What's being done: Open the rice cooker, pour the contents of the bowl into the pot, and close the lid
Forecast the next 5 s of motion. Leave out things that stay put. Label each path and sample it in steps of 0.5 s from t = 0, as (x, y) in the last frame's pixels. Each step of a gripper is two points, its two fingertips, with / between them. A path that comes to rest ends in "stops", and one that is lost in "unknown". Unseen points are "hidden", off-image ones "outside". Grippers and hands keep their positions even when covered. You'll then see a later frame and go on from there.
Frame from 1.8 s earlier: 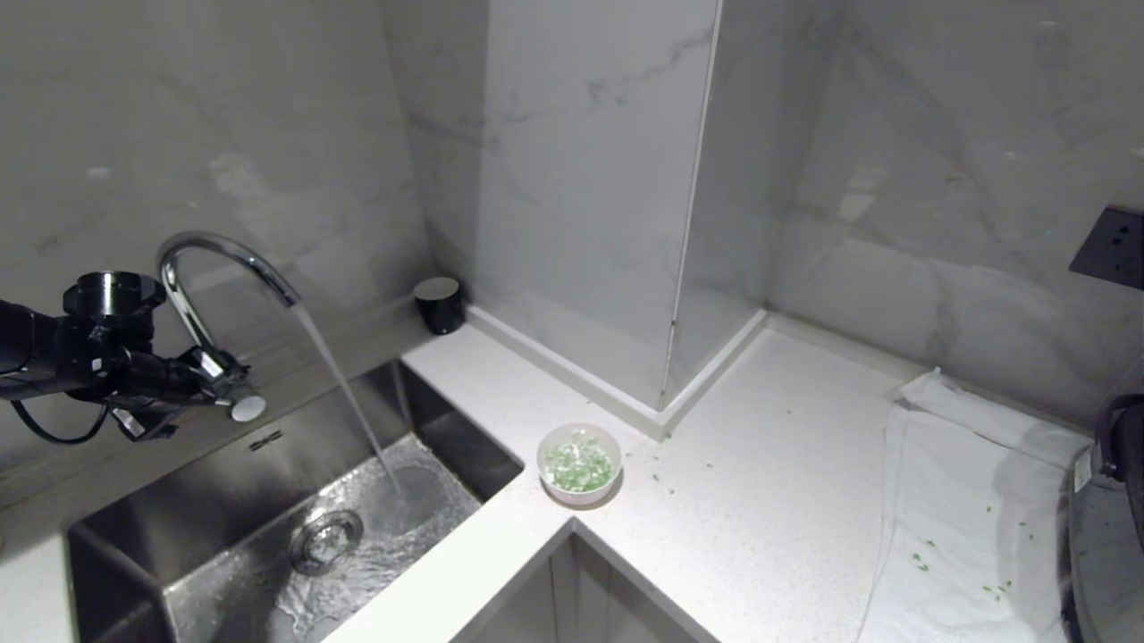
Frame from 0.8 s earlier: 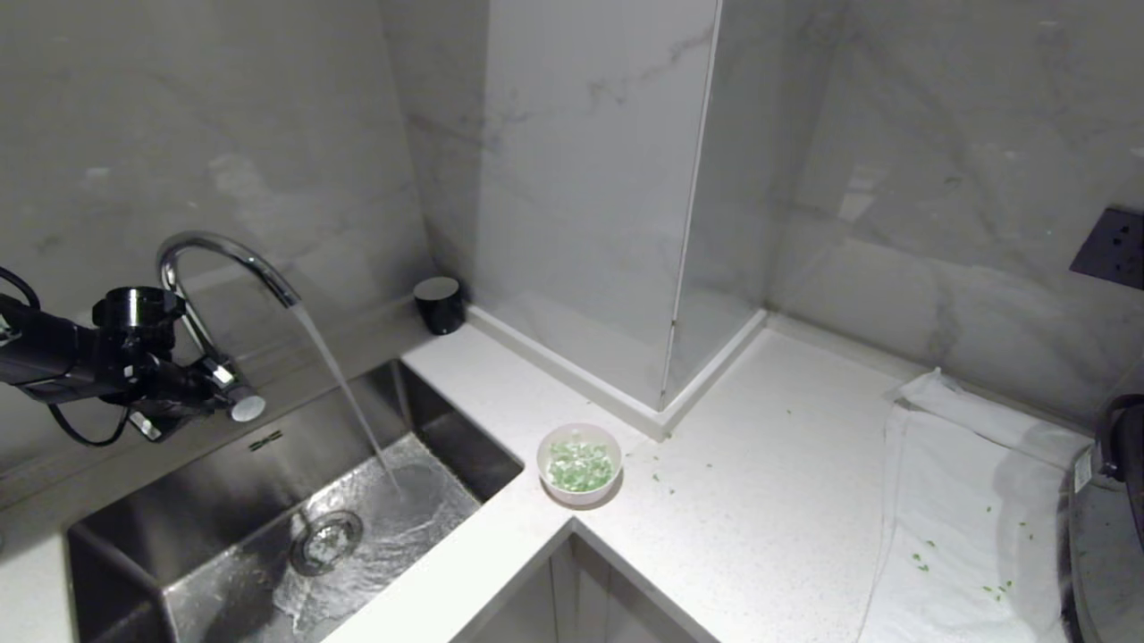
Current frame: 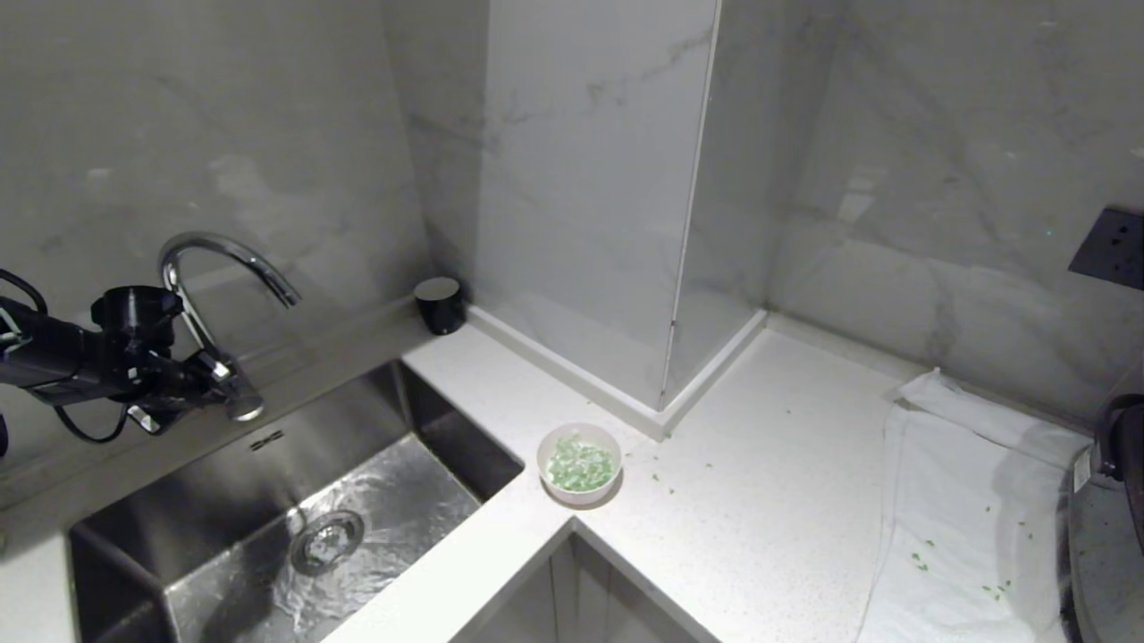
robot's left gripper: (205, 401)/(207, 400) (202, 400)/(204, 398) (227, 401)/(229, 399) (284, 416)/(286, 414) (323, 407)/(326, 406) (286, 383)/(289, 383) (117, 392)/(121, 392) outside outside outside outside

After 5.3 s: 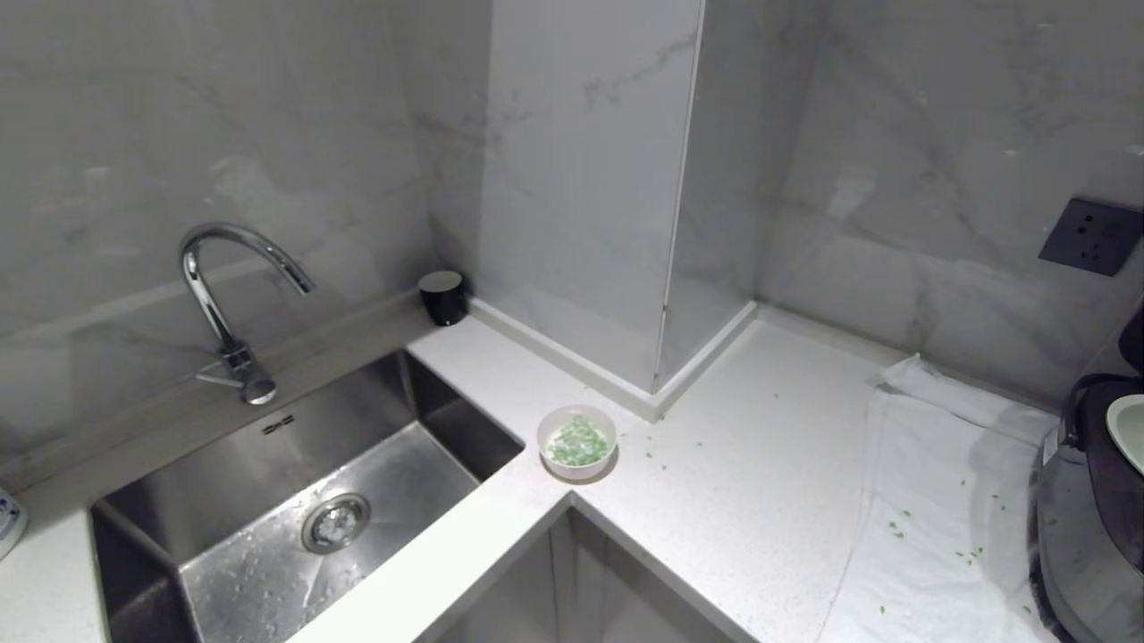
pink bowl: (577, 443) (537, 448) (365, 482) (151, 569) (95, 603) (71, 632) (57, 641) stops
green and white grains: (577, 443) (538, 448) (366, 482) (157, 570) (102, 605) (78, 635) (64, 641) stops

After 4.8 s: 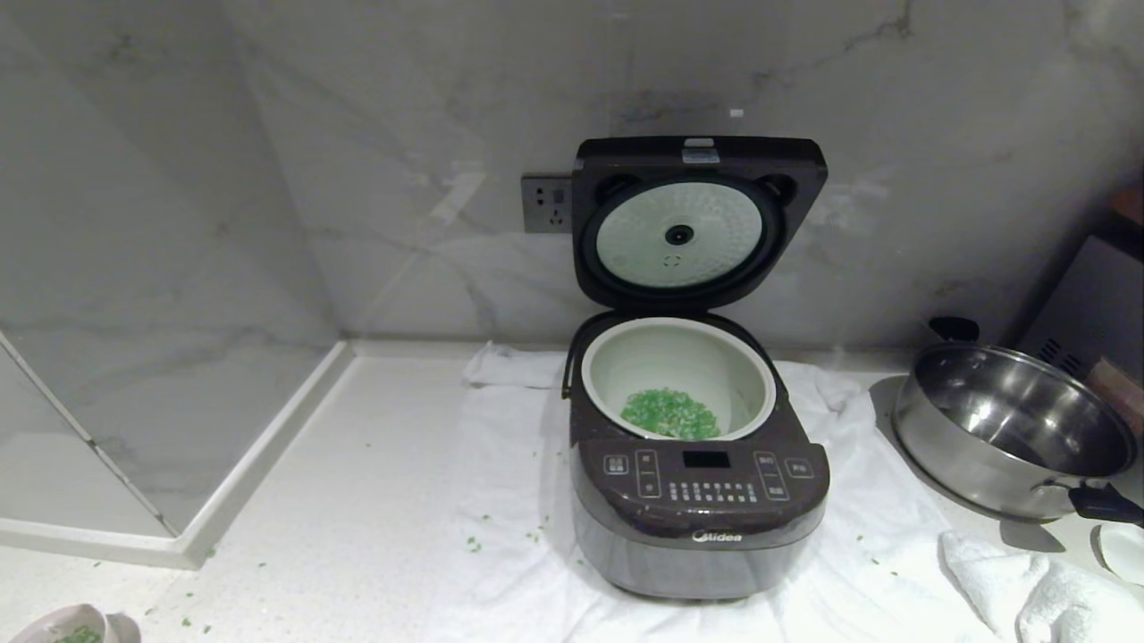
pink bowl: (57, 641) (57, 641) (57, 641) (57, 641) (57, 641) (59, 641) (66, 641) (100, 641) (150, 641) (196, 641) (248, 632)
green and white grains: (64, 641) (64, 641) (64, 641) (64, 641) (64, 641) (67, 641) (74, 641) (107, 641) (157, 641) (203, 641) (253, 638)

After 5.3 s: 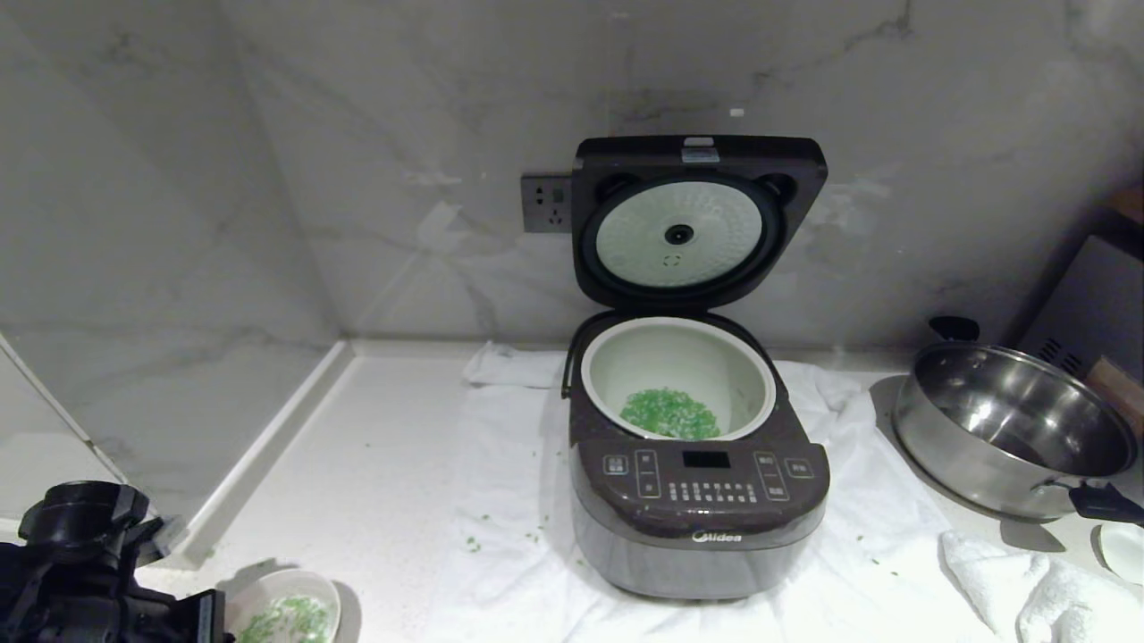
pink bowl: (281, 622) (306, 594) (330, 565) (354, 536) (369, 501) (386, 466) (410, 428) (449, 395) (479, 374) (507, 368) (530, 374)
green and white grains: (284, 632) (309, 603) (334, 574) (357, 543) (374, 508) (391, 473) (414, 434) (453, 399) (484, 378) (507, 374) (530, 380)
robot's left gripper: outside (262, 619)/(265, 618) (291, 583)/(294, 582) (308, 548)/(311, 547) (321, 506)/(324, 505) (337, 474)/(340, 473) (363, 437)/(366, 436) (404, 403)/(407, 402) (431, 377)/(434, 376) (461, 372)/(464, 372) (481, 380)/(484, 379)

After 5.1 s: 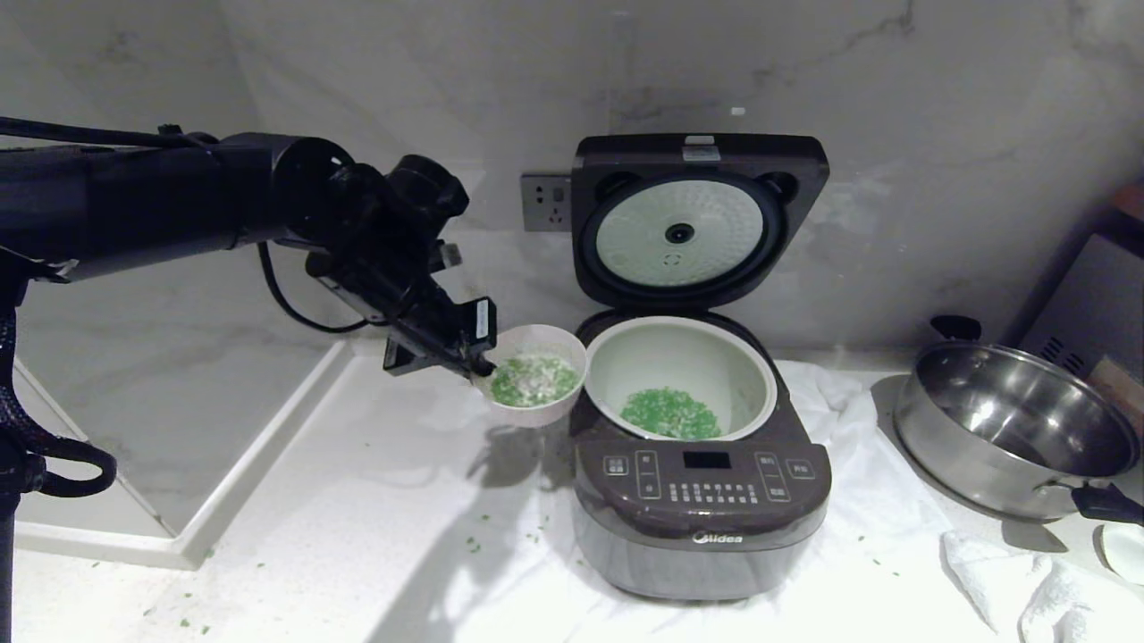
pink bowl: (533, 375) (570, 380) (608, 384) (635, 385) (672, 386) (688, 375) (690, 355) (688, 332) (685, 310) (691, 307) (680, 308)
green and white grains: (533, 380) (570, 387) (608, 393) (636, 396) (670, 403) (684, 394) (683, 378) (675, 360) (667, 342) (671, 385) (672, 409)
robot's left gripper: (487, 378)/(490, 378) (530, 386)/(533, 386) (558, 389)/(561, 389) (588, 399)/(591, 399) (632, 411)/(635, 411) (645, 386)/(647, 385) (623, 358)/(626, 358) (622, 335)/(625, 334) (640, 323)/(642, 322) (658, 308)/(660, 308) (664, 309)/(665, 309)

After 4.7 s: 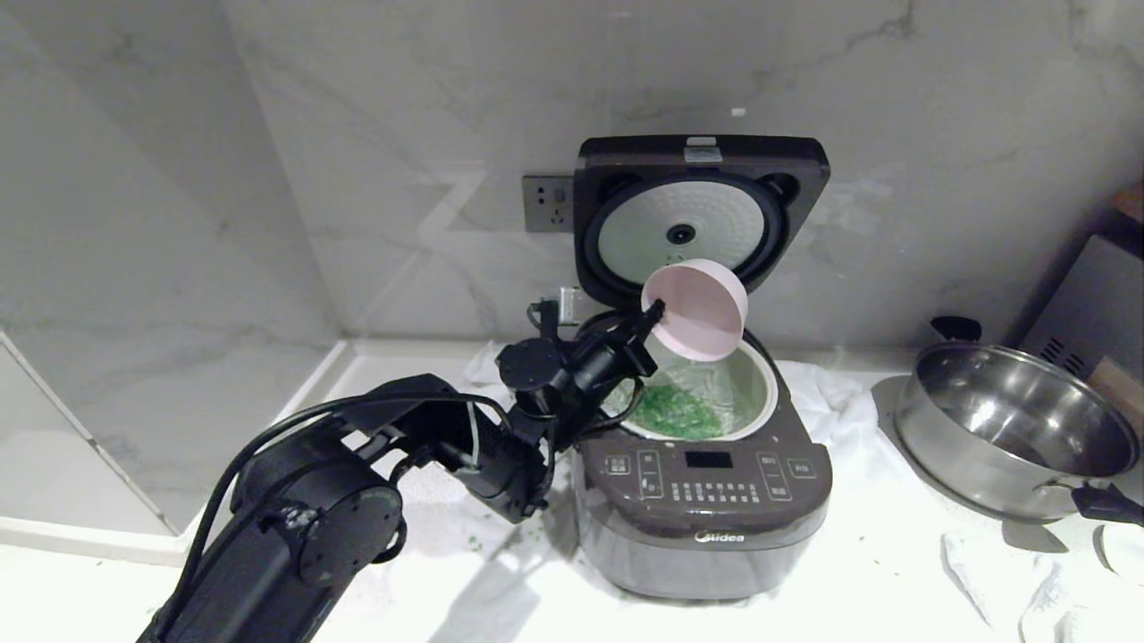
pink bowl: (693, 309) (673, 307) (643, 310) (578, 328) (471, 366) (375, 437) (321, 490) (278, 555) (260, 567) (242, 580) (228, 591)
robot's left gripper: (663, 312)/(665, 312) (660, 313)/(662, 313) (608, 293)/(610, 293) (536, 335)/(539, 335) (416, 360)/(419, 360) (331, 443)/(334, 442) (275, 492)/(278, 491) (231, 574)/(234, 573) (202, 593)/(205, 592) (188, 611)/(191, 610) (180, 624)/(183, 623)

